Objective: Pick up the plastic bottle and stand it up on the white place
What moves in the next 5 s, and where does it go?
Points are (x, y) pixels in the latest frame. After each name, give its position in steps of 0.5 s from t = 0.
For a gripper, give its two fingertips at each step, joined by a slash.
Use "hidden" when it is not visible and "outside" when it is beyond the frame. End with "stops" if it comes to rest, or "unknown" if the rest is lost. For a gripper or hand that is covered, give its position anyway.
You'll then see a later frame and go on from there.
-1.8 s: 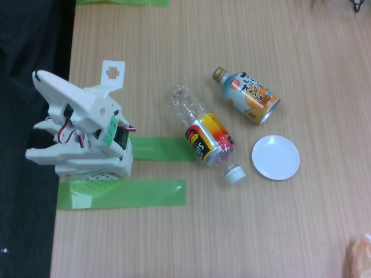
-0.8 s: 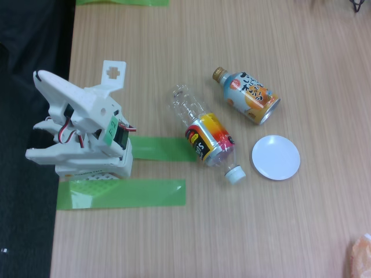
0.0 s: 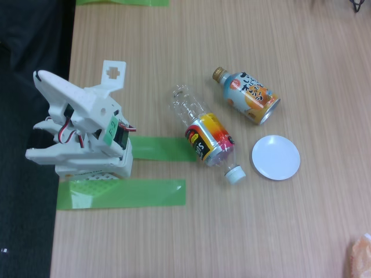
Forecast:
gripper: (38, 72)/(38, 72) (41, 66)/(41, 66) (26, 36)/(25, 36) (90, 42)/(88, 39) (161, 40)/(143, 6) (243, 125)/(259, 108) (226, 161)/(246, 153) (211, 158)/(229, 150) (212, 156)/(229, 147) (216, 163)/(233, 156) (232, 182)/(249, 177)

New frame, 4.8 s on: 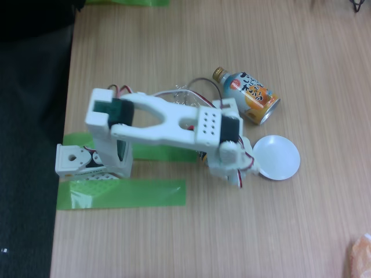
gripper: (230, 176)/(247, 171) (228, 183)/(246, 178) (225, 179)/(242, 174) (225, 178)/(242, 172) (223, 177)/(239, 171) (218, 177)/(234, 172) (218, 181)/(234, 176) (218, 181)/(234, 176) (226, 181)/(242, 175) (224, 186)/(241, 181) (224, 185)/(241, 179)

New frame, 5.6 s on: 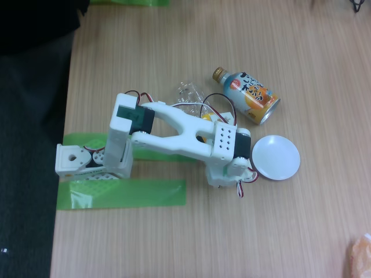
clear plastic bottle with white cap: (208, 132) (208, 132) (208, 132) (208, 132) (205, 132) (207, 132) (215, 127) (231, 122) (239, 116) (240, 109) (247, 105)
gripper: (220, 185)/(236, 180) (220, 185)/(236, 180) (220, 184)/(236, 179) (220, 182)/(236, 177) (214, 182)/(227, 177) (214, 182)/(224, 178) (227, 176)/(237, 172) (250, 179)/(262, 174) (265, 169)/(278, 162) (241, 155)/(254, 146) (262, 157)/(273, 147)

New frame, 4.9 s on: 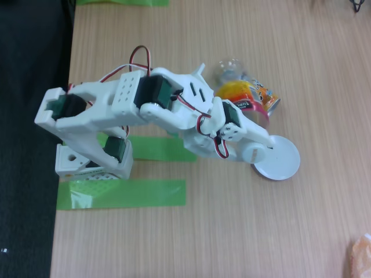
clear plastic bottle with white cap: (241, 103) (270, 128) (281, 140) (280, 136) (277, 132) (279, 138) (280, 138) (280, 138) (283, 138) (285, 129) (283, 125)
small white plate: (276, 158) (276, 158) (276, 158) (276, 158) (276, 158) (276, 157) (277, 157) (277, 157) (278, 157) (278, 150) (277, 147)
gripper: (255, 156)/(266, 147) (294, 160)/(299, 146) (305, 121)/(305, 104) (299, 122)/(298, 107) (297, 111)/(295, 96) (301, 120)/(299, 105) (301, 119)/(300, 105) (301, 119)/(300, 105) (306, 122)/(304, 107) (309, 111)/(306, 97) (308, 105)/(305, 92)

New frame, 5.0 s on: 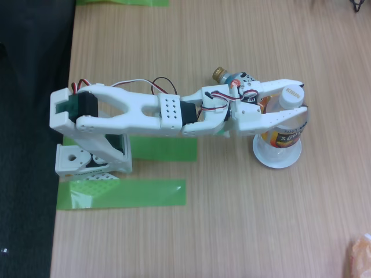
clear plastic bottle with white cap: (283, 125) (285, 124) (286, 124) (287, 123) (288, 124) (290, 124) (292, 123) stops
gripper: (308, 105)/(305, 92) (313, 100)/(310, 86) (313, 100)/(310, 86) (313, 100)/(310, 86) (313, 103)/(310, 89) (317, 102)/(314, 88) (317, 102)/(312, 79) (320, 112)/(315, 85) (299, 93)/(291, 53) (226, 75)/(192, 40) (89, 65)/(50, 62)

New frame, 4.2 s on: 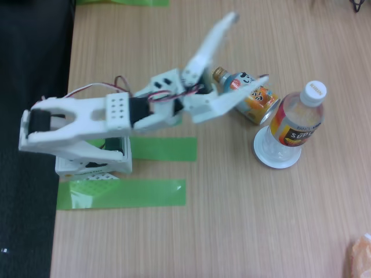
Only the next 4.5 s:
gripper: (266, 72)/(251, 27) (177, 72)/(129, 48) (60, 63)/(49, 63) (38, 61)/(36, 61) (35, 59)/(34, 59) (35, 59)/(34, 59) (29, 67)/(27, 68) (27, 71)/(25, 71) stops

